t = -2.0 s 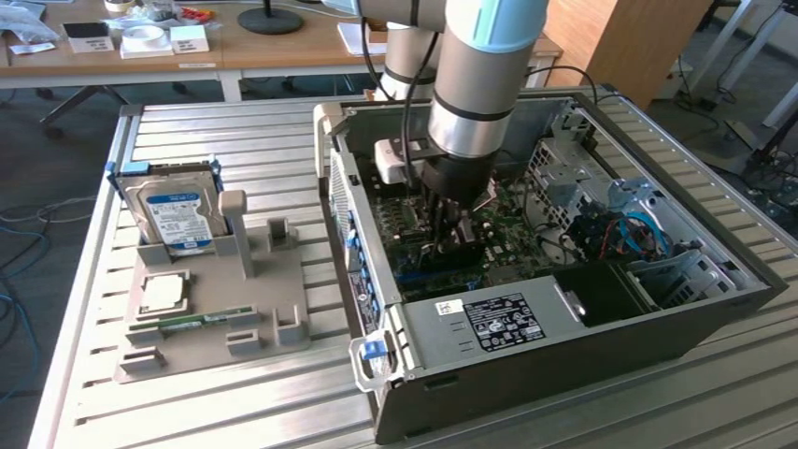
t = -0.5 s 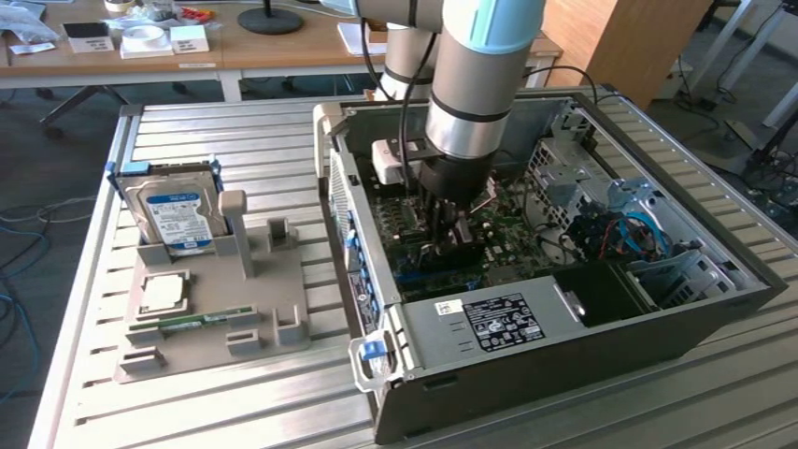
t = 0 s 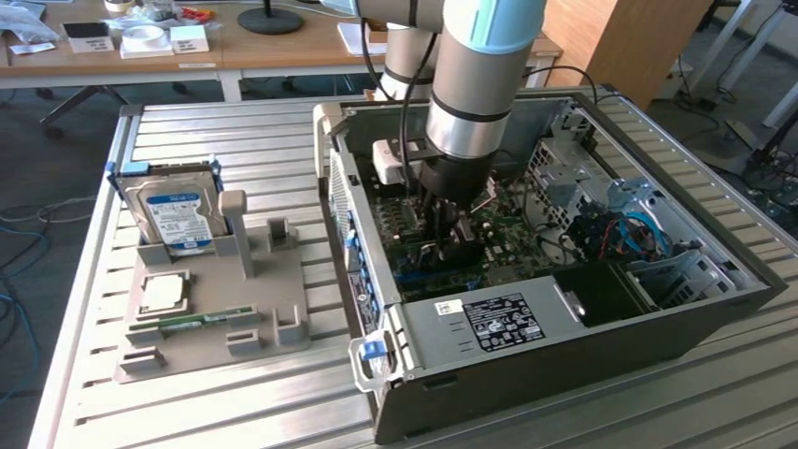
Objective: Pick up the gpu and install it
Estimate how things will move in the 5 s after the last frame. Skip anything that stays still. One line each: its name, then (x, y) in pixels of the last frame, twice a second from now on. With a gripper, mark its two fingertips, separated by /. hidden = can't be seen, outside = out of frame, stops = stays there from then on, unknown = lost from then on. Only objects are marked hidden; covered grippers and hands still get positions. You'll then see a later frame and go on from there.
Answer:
gripper: (431, 243)/(440, 263) (431, 240)/(441, 265) (431, 237)/(442, 261) (432, 232)/(443, 257) (433, 228)/(444, 253) (434, 223)/(446, 248) (436, 217)/(447, 241) (437, 210)/(449, 235) (439, 203)/(451, 228) (441, 195)/(453, 221) (442, 189)/(455, 214)

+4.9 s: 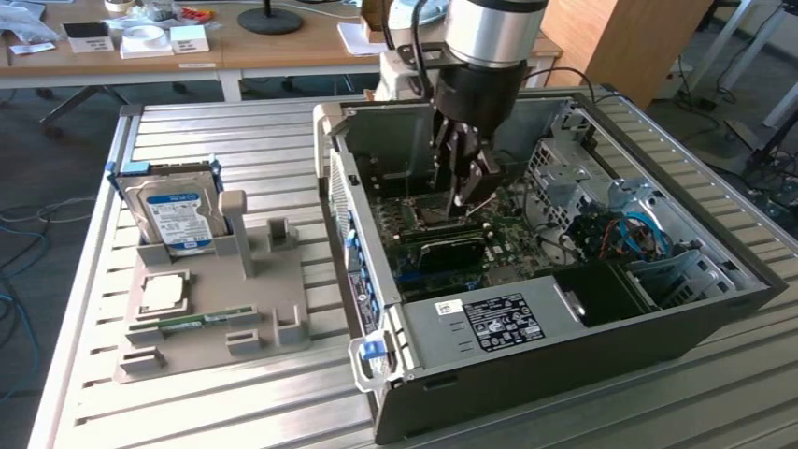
gripper: (442, 190)/(455, 215) (443, 185)/(456, 210) (443, 184)/(456, 209) (443, 184)/(456, 209) (444, 184)/(456, 208) (446, 189)/(454, 204) (449, 196)/(450, 198) (449, 197)/(450, 197) (449, 199)/(449, 199) stops

